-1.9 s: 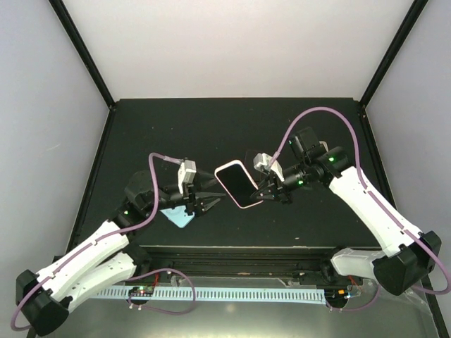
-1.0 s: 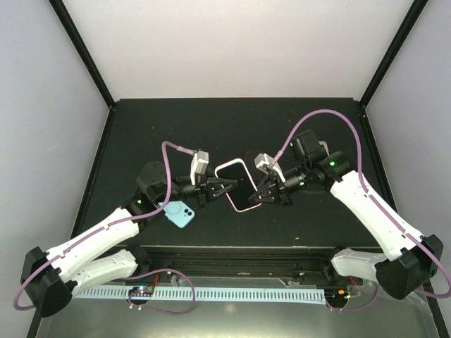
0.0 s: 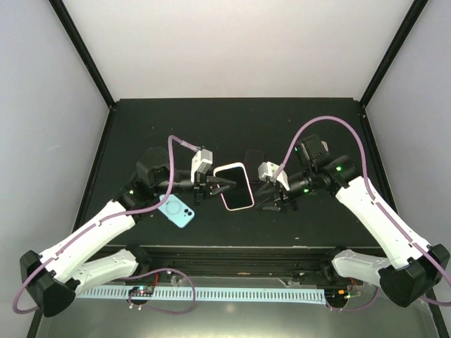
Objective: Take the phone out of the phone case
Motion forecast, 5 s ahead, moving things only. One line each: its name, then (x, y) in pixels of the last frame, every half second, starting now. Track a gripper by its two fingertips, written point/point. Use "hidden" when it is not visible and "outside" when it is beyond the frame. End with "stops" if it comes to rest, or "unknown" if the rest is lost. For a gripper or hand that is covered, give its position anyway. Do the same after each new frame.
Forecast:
pink phone case: (234, 187) (230, 189) (229, 188) (228, 189) (228, 194) (229, 193) (229, 187) (230, 179) (229, 180) (232, 179) (253, 179)
dark blue phone: (234, 187) (230, 189) (229, 188) (228, 189) (228, 194) (229, 193) (229, 187) (230, 179) (229, 180) (232, 179) (253, 179)
left gripper: (236, 184)/(231, 186) (233, 186)/(228, 187) (231, 185)/(226, 186) (230, 186)/(225, 188) (230, 191)/(226, 192) (232, 189)/(227, 191) (232, 183)/(227, 184) (232, 176)/(227, 177) (232, 176)/(227, 178) (231, 170)/(226, 173) (223, 152)/(219, 162)
right gripper: (255, 194)/(256, 207) (252, 199)/(252, 210) (248, 203)/(246, 213) (247, 204)/(245, 212) (245, 209)/(244, 218) (244, 210)/(244, 217) (242, 202)/(244, 209) (245, 189)/(247, 196) (246, 189)/(247, 196) (246, 189)/(247, 195) (262, 191)/(263, 197)

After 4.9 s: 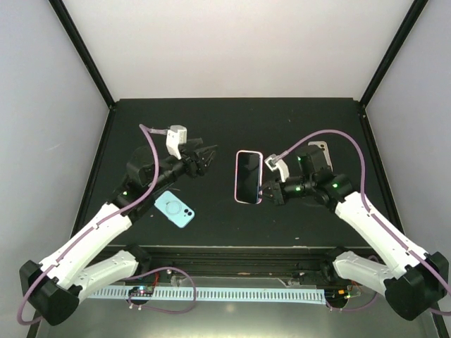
pink phone case: (249, 177) (276, 193) (283, 194) (281, 192) (279, 190) (278, 189) (279, 189) (279, 188) (279, 186) (283, 181) (289, 169)
dark blue phone: (249, 177) (276, 192) (282, 193) (281, 192) (279, 190) (278, 189) (278, 189) (278, 189) (278, 187) (268, 183) (259, 182)
left gripper: (218, 146)/(215, 156) (253, 188)/(247, 196) (279, 198)/(276, 202) (281, 196)/(274, 199) (282, 194)/(273, 196) (283, 192)/(272, 194) (282, 191)/(273, 193) (281, 191)/(274, 193) (279, 189)/(273, 191) (266, 189)/(261, 189) (255, 190)/(251, 189)
right gripper: (259, 189)/(259, 195) (282, 201)/(283, 206) (287, 199)/(288, 204) (287, 196)/(288, 201) (286, 193)/(288, 198) (286, 192)/(288, 196) (286, 191)/(288, 196) (286, 190)/(288, 195) (286, 189)/(288, 194) (287, 189)/(289, 192) (292, 181)/(295, 183)

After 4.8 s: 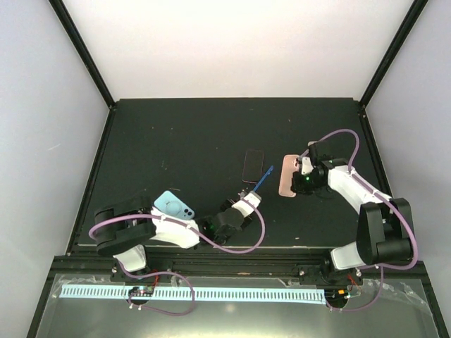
pink phone case: (289, 175) (291, 157) (299, 156) (299, 159) stops
dark blue phone: (261, 182) (256, 182) (254, 182) (259, 170) (242, 165) (230, 163) stops
left gripper: (256, 190)/(253, 189) (252, 190)/(248, 189) (250, 190)/(247, 189) (257, 178)/(251, 178) (246, 172)/(241, 173) (239, 170)/(233, 172) (234, 171)/(227, 173) (220, 180)/(211, 181) (193, 200)/(178, 206) (184, 200)/(165, 212) (183, 199)/(161, 215)
right gripper: (290, 187)/(293, 190) (295, 167)/(298, 169) (304, 166)/(306, 167) (316, 151)/(320, 156) (314, 153)/(321, 163) (310, 159)/(319, 173) (308, 163)/(318, 178) (307, 164)/(317, 179) (306, 165)/(315, 180) stops

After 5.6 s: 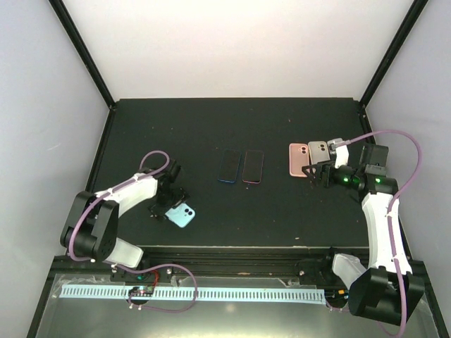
phone in light blue case: (175, 209) (178, 207) (181, 205) (214, 198) (242, 190) (250, 180) (260, 172) (265, 167) (268, 155) (268, 160) (266, 165)
left gripper: (185, 199)/(162, 218) (188, 199)/(166, 214) (192, 198)/(169, 210) (223, 200)/(211, 207) (249, 200)/(244, 203) (243, 186)/(239, 198) (237, 175)/(235, 189) (245, 161)/(244, 171) (254, 152)/(252, 160) (253, 143)/(251, 155) (259, 144)/(257, 157)
right gripper: (302, 168)/(311, 181) (301, 169)/(311, 181) (300, 169)/(310, 181) (278, 169)/(286, 176) (255, 176)/(257, 182) (258, 172)/(262, 177) (262, 171)/(265, 176) (266, 168)/(268, 174) (269, 162)/(272, 168) (273, 167)/(273, 173) (269, 171)/(271, 176)

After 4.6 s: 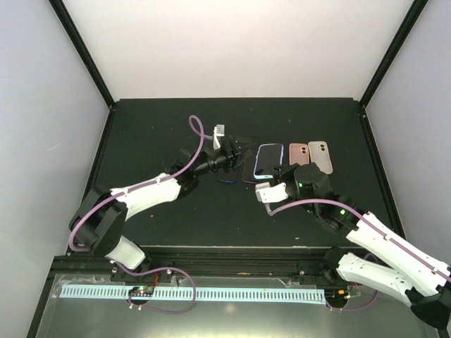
phone in light blue case: (268, 161) (266, 165) (266, 164) (265, 162) (258, 163) (235, 170) (223, 179) (232, 189) (237, 199) (240, 210) (240, 213)
left gripper: (252, 142)/(251, 154) (260, 144)/(258, 157) (261, 146)/(259, 157) (264, 152)/(260, 153) (258, 151)/(254, 155) (235, 158)/(231, 162) (223, 168)/(219, 173) (230, 179)/(226, 182) (232, 190)/(228, 193) (239, 203)/(234, 205) (244, 210)/(238, 211)
right gripper: (273, 168)/(273, 174) (268, 172)/(271, 177) (270, 171)/(271, 177) (270, 169)/(270, 176) (265, 168)/(268, 182) (265, 179)/(264, 197) (252, 185)/(252, 199) (238, 194)/(242, 196) (240, 200)/(244, 202) (243, 210)/(247, 210) (244, 213)/(248, 213)

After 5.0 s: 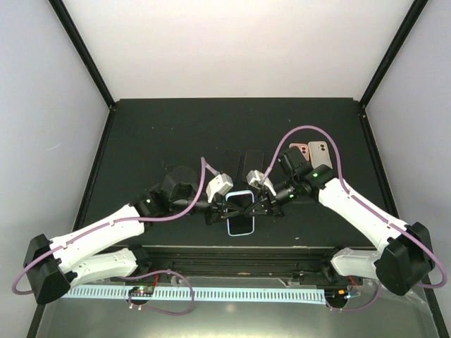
phone in light blue case: (240, 213) (240, 214) (233, 185) (227, 190) (227, 197) (226, 199) (229, 197) (228, 195) (229, 193) (228, 187) (226, 182)
left gripper: (244, 210)/(238, 211) (244, 210)/(238, 211) (236, 181)/(231, 183) (230, 186)/(224, 188) (229, 193)/(223, 194) (229, 195)/(223, 196) (232, 194)/(226, 194) (231, 191)/(226, 192) (232, 189)/(227, 190) (232, 181)/(227, 182) (231, 175)/(226, 177)
right gripper: (244, 213)/(248, 213) (244, 215)/(249, 214) (251, 194)/(249, 209) (250, 200)/(250, 212) (247, 210)/(244, 222) (246, 211)/(243, 218) (245, 211)/(244, 219) (244, 210)/(244, 217) (242, 208)/(244, 214) (242, 199)/(243, 205) (236, 195)/(240, 199)

